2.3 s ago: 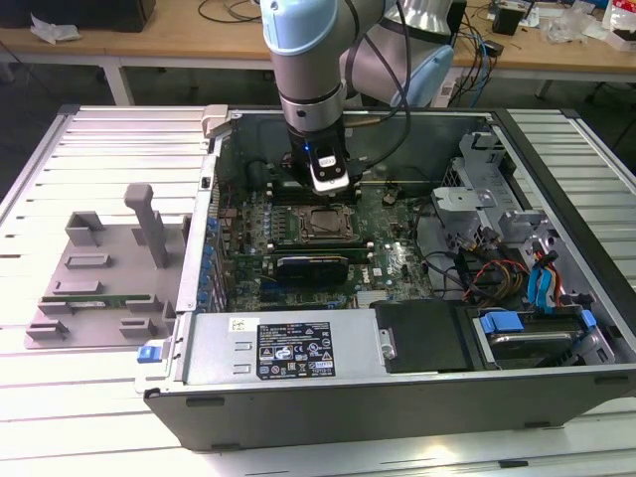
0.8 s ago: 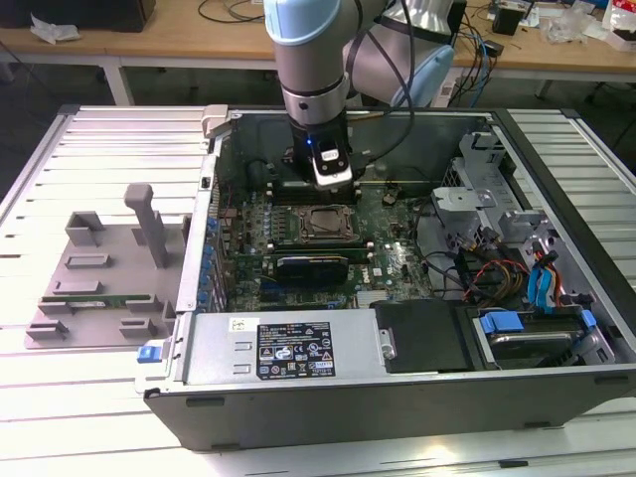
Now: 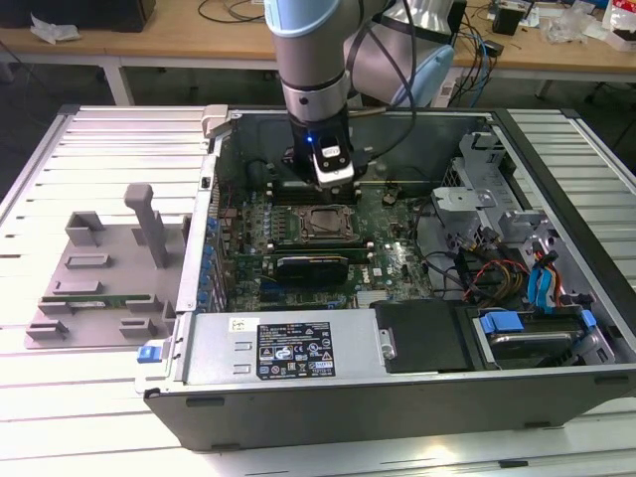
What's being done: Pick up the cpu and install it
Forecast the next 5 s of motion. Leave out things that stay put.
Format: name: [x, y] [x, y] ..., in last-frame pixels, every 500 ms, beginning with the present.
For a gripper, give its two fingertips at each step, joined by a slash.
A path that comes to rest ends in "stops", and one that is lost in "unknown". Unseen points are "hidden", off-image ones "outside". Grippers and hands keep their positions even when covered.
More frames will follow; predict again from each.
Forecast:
gripper: [331, 200]/[331, 200] [332, 207]/[331, 207] [332, 211]/[332, 211] [331, 214]/[331, 214] [330, 216]/[330, 216] stops

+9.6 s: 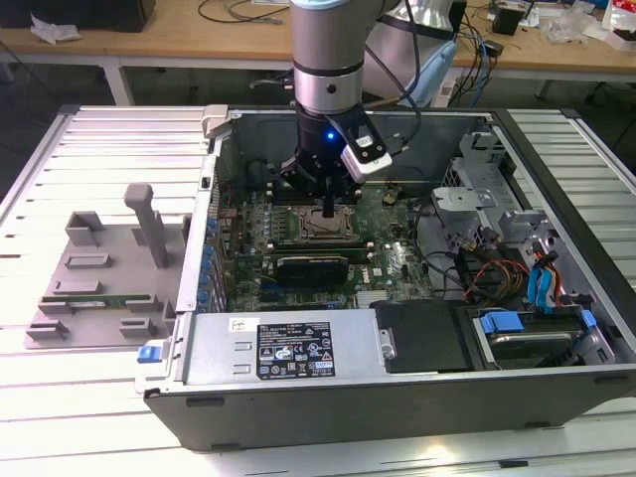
gripper: [329, 215]/[328, 215] [330, 220]/[329, 220] [330, 225]/[330, 225] [331, 227]/[330, 227] [329, 228]/[329, 228] [327, 228]/[327, 228] [325, 228]/[325, 228] [322, 230]/[322, 230] [320, 235]/[319, 235] [315, 238]/[314, 238] [314, 237]/[313, 237]

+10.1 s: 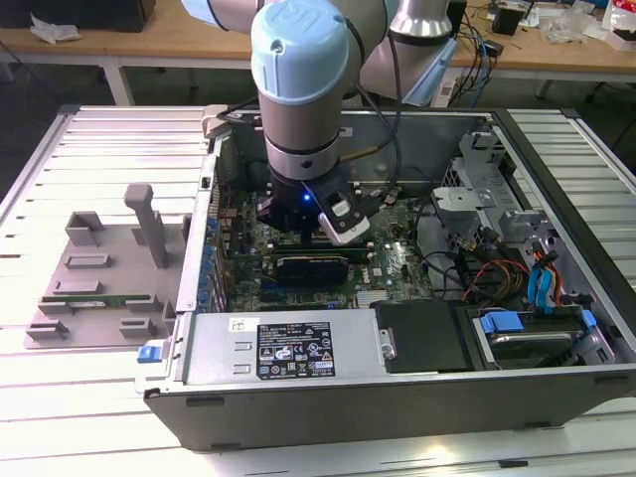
gripper: [308, 240]/[307, 240] [305, 240]/[304, 240] [302, 239]/[301, 239] [300, 240]/[299, 240] [298, 240]/[298, 240] [298, 239]/[298, 239] [298, 238]/[297, 238] [298, 230]/[298, 230] [299, 231]/[298, 231] [313, 229]/[312, 229] [325, 225]/[325, 225]

